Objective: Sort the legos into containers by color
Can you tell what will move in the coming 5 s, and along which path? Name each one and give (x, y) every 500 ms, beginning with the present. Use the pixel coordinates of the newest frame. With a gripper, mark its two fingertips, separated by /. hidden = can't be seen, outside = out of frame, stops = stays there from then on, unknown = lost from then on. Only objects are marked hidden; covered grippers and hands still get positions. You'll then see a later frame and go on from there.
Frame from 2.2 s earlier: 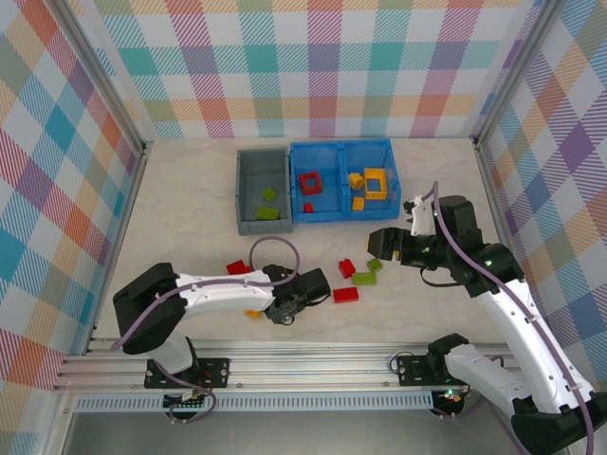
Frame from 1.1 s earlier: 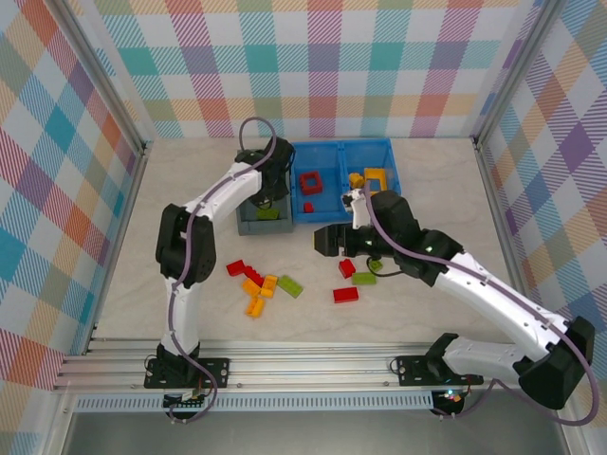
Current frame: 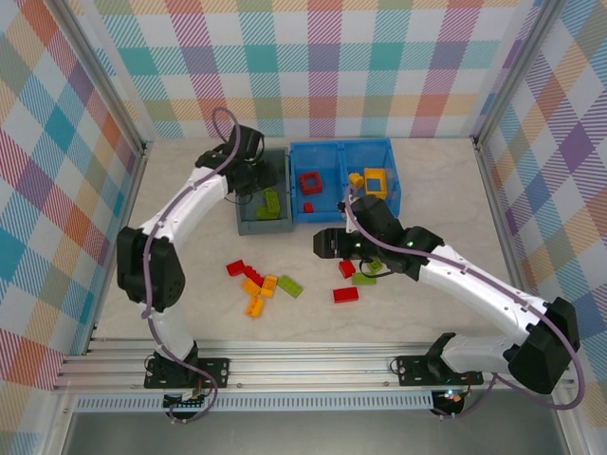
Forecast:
robot's left gripper: (254, 185)/(271, 179) (259, 201)/(260, 201) (263, 203)/(264, 203) (264, 195)/(267, 194) (255, 214)/(259, 212) (179, 243)/(196, 229) (149, 275)/(165, 259) (150, 277)/(167, 261) (152, 278)/(169, 262) (194, 252)/(211, 240) (269, 235)/(288, 231)
robot's right gripper: (315, 244)/(336, 243) (319, 247)/(340, 247) (319, 247)/(340, 247) (319, 247)/(340, 247) (316, 249)/(338, 249) (249, 276)/(274, 261) (226, 273)/(253, 255) (221, 276)/(246, 260) (229, 272)/(244, 264) (251, 236)/(267, 228) (310, 194)/(328, 194)

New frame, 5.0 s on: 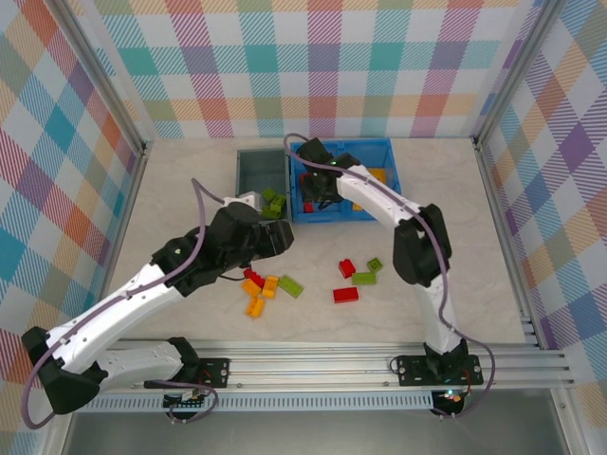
long green lego brick: (290, 286) (290, 286) (290, 286) hidden hidden hidden hidden (253, 205) stops
robot's left gripper: (269, 236)/(289, 231) (273, 236)/(293, 232) (278, 271)/(300, 267) (283, 297)/(303, 281) (288, 291)/(294, 286) (278, 219)/(284, 215) (257, 191)/(263, 190) (250, 196)/(268, 195) (219, 191)/(244, 185) (183, 258)/(212, 250) (174, 280)/(200, 272)
robot's right gripper: (310, 195)/(328, 194) (307, 198)/(331, 199) (320, 189)/(347, 188) (339, 255)/(362, 243) (339, 257)/(361, 247) (326, 247)/(347, 240) (283, 238)/(301, 231) (279, 240)/(298, 233) (267, 290)/(291, 284) (242, 304)/(269, 306) (248, 308)/(263, 310)

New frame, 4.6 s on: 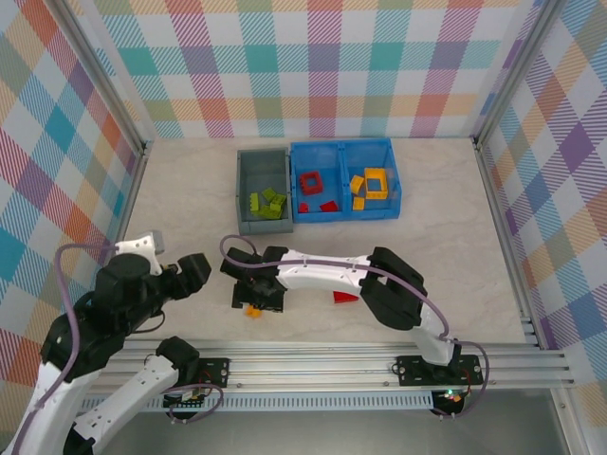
orange lego brick: (255, 307) (255, 307) hidden hidden (375, 201) (378, 205) stops
robot's left gripper: (179, 265)/(206, 257) (175, 280)/(201, 272) (208, 267)/(231, 261) (292, 248)/(316, 248) (315, 245)/(341, 247) (310, 247)/(336, 248) (309, 253)/(332, 255) (356, 264)/(378, 276) (369, 257)/(386, 275) (371, 260)/(378, 267) (337, 233)/(346, 238)
robot's right gripper: (242, 305)/(268, 308) (249, 307)/(262, 310) (281, 288)/(293, 290) (368, 198)/(378, 201) (371, 198)/(384, 200) (362, 178)/(385, 180) (383, 195)/(387, 195) (401, 243)/(416, 248) (425, 264)/(447, 276) (422, 271)/(442, 283) (389, 259)/(406, 263)

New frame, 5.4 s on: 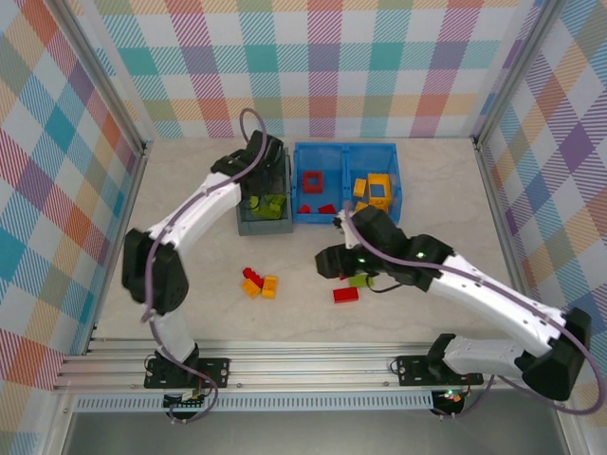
orange lego brick: (269, 286) (269, 286) (269, 286) hidden hidden hidden hidden hidden (361, 173) stops
robot's left gripper: (266, 183)/(276, 183) (259, 179)/(268, 177) (250, 174)/(270, 170) (218, 226)/(240, 219) (196, 265)/(216, 256) (202, 269)/(222, 261) (242, 259)/(260, 251) (307, 245)/(328, 244) (366, 230)/(390, 236) (349, 242)/(371, 248) (321, 257)/(347, 255)
robot's right gripper: (318, 262)/(336, 257) (293, 243)/(312, 238) (297, 253)/(316, 249) (260, 310)/(286, 300) (260, 299)/(284, 293) (276, 286)/(285, 284) (324, 247)/(334, 247) (365, 185)/(373, 187) (354, 169)/(365, 173) (363, 159)/(376, 164) (374, 225)/(395, 226)

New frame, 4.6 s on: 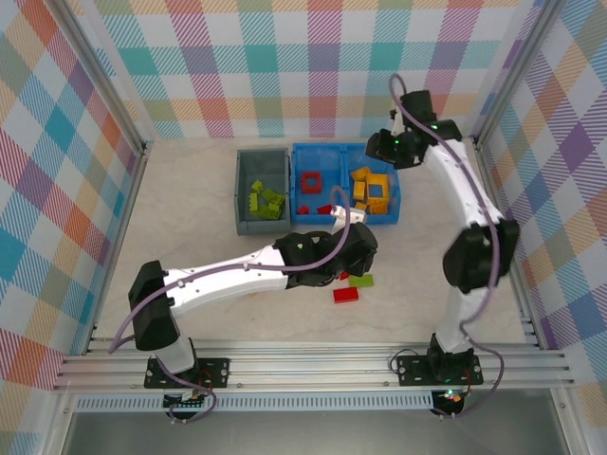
small red lego brick: (342, 270) (342, 270) (342, 270) (334, 252) (313, 192) (318, 195) stops
robot's left gripper: (344, 245)/(366, 250) (321, 261)/(346, 256) (331, 270)/(351, 263) (330, 261)/(340, 257) (306, 173)/(315, 169) (309, 194)/(324, 189) (301, 172)/(320, 165) (261, 210)/(281, 203) (171, 266)/(187, 254) stops
robot's right gripper: (369, 153)/(382, 157) (373, 247)/(396, 247) (382, 271)/(404, 269) (378, 270)/(399, 270) (346, 256)/(366, 253) (345, 250)/(366, 248) (349, 251)/(370, 250) (335, 258)/(357, 254) (260, 310)/(278, 297) (246, 301)/(264, 288) (241, 292)/(254, 282)

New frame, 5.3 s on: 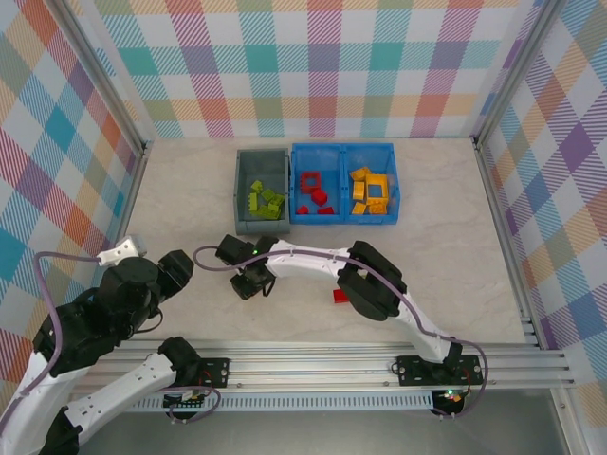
long green lego brick: hidden hidden (360, 281) (360, 281) (360, 281) (360, 281) (360, 281) (360, 280) (352, 272) (314, 234) (277, 195)
robot's left gripper: (169, 268)/(187, 256) (216, 253)/(234, 244) (295, 246)/(315, 245) (322, 252)/(343, 254) (319, 258)/(340, 264) (343, 272)/(360, 290) (359, 270)/(371, 289) (356, 272)/(366, 287) (357, 273)/(363, 281) (291, 192)/(300, 194) (262, 179)/(270, 177)
robot's right gripper: (245, 291)/(254, 284) (289, 275)/(299, 269) (363, 199)/(373, 200) (359, 198)/(375, 201) (366, 176)/(383, 178) (403, 241)/(425, 246) (427, 244)/(451, 251) (427, 243)/(451, 250) (420, 243)/(444, 250) (340, 248)/(358, 242) (277, 243)/(296, 234)

